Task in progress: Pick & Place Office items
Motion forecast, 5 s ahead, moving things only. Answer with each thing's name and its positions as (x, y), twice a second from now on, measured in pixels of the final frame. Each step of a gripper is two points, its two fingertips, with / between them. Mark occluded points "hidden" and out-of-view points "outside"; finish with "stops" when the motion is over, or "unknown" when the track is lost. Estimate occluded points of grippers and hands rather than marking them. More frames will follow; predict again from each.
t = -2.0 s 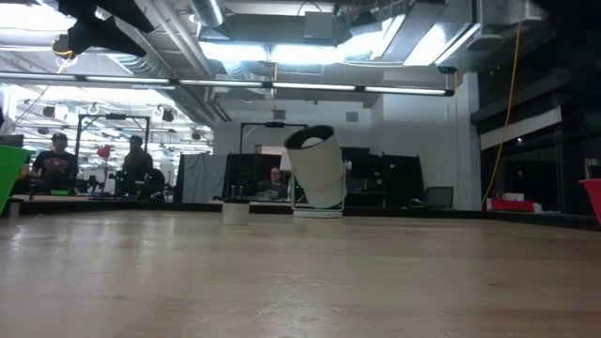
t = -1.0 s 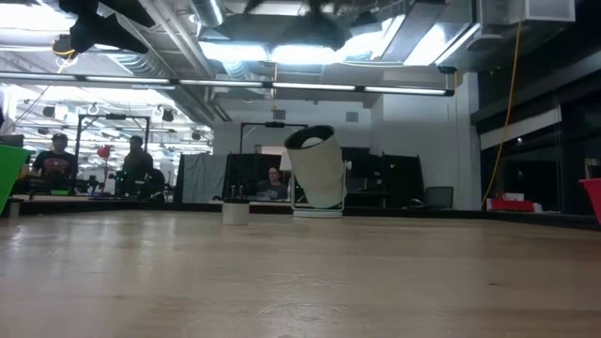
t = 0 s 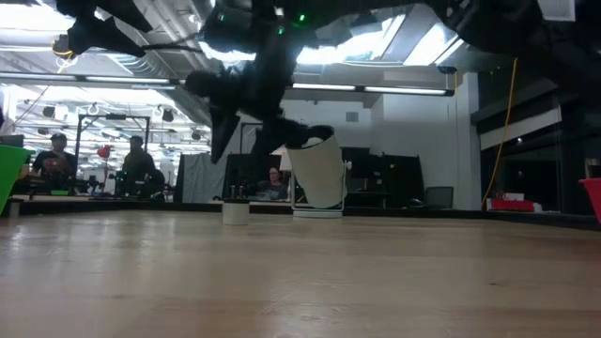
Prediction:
robot's left gripper: (146, 55)/(152, 33) (145, 56)/(151, 35) (145, 57)/(151, 35) (144, 59)/(150, 38) (159, 15)/outside (132, 27)/(137, 4) (128, 35)/(134, 13) stops
robot's right gripper: (217, 153)/(248, 164) (214, 183)/(246, 192) (217, 213)/(249, 219) (224, 212)/(239, 215) (229, 139)/(242, 145) (256, 40)/(266, 49) outside outside outside outside (376, 48)/(409, 81)

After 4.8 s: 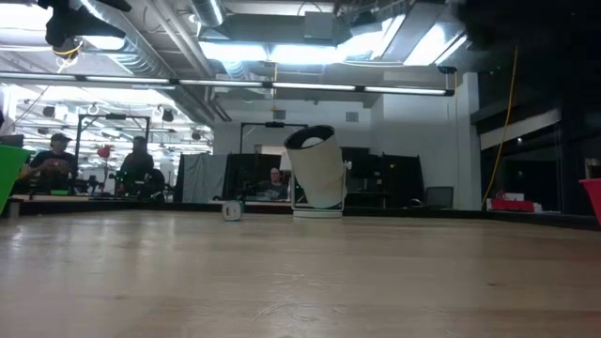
small white and teal plug adapter: (233, 210) (233, 210) (233, 210) (233, 210) (232, 210) (230, 210) (229, 210) (233, 209) (232, 195) (242, 126) (262, 55)
robot's right gripper: (595, 98)/outside (268, 10)/(284, 45) (211, 110)/(239, 129) (228, 156)/(257, 166) (213, 178)/(242, 190) (217, 197)/(246, 207) (211, 193)/(239, 204) (219, 206)/(241, 213) (222, 207)/(238, 212) (214, 133)/(229, 142) (283, 6)/(296, 23)

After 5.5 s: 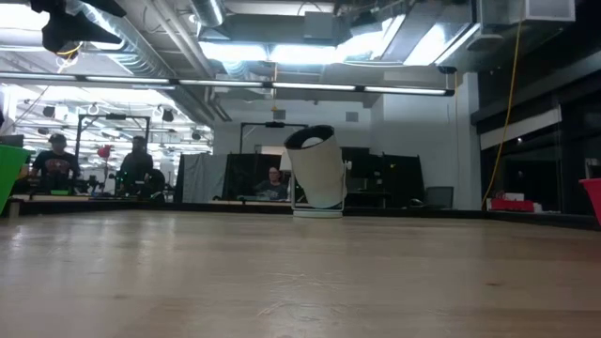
small white and teal plug adapter: hidden (586, 30) (575, 88) (509, 68) (520, 62) hidden hidden hidden hidden hidden hidden
robot's left gripper: (124, 43)/(128, 19) (123, 43)/(128, 18) (123, 43)/(127, 19) (119, 51)/(125, 27) (115, 56)/(123, 32) (115, 57)/(125, 33) (115, 57)/(127, 32) (115, 57)/(128, 33) (114, 59)/(126, 34) (112, 62)/(124, 38) outside
robot's right gripper: outside outside (599, 75)/outside (510, 59)/(529, 76) (525, 56)/(540, 72) outside outside outside outside outside outside

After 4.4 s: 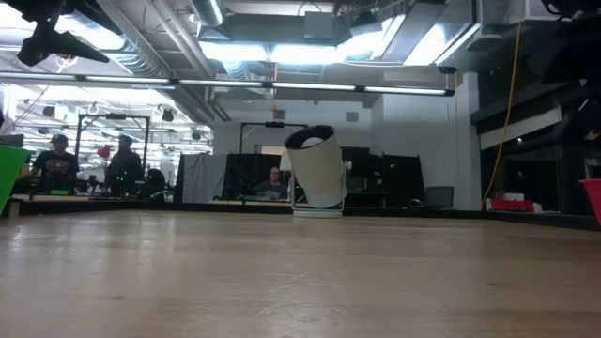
robot's left gripper: (112, 62)/(124, 38) outside outside outside outside outside (130, 2)/outside (109, 59)/(68, 11) (109, 84)/(67, 42) stops
robot's right gripper: outside outside outside outside outside outside outside/(502, 14) (530, 36)/(501, 70) (542, 45)/(507, 80) (585, 32)/(529, 70) (591, 29)/(533, 69)

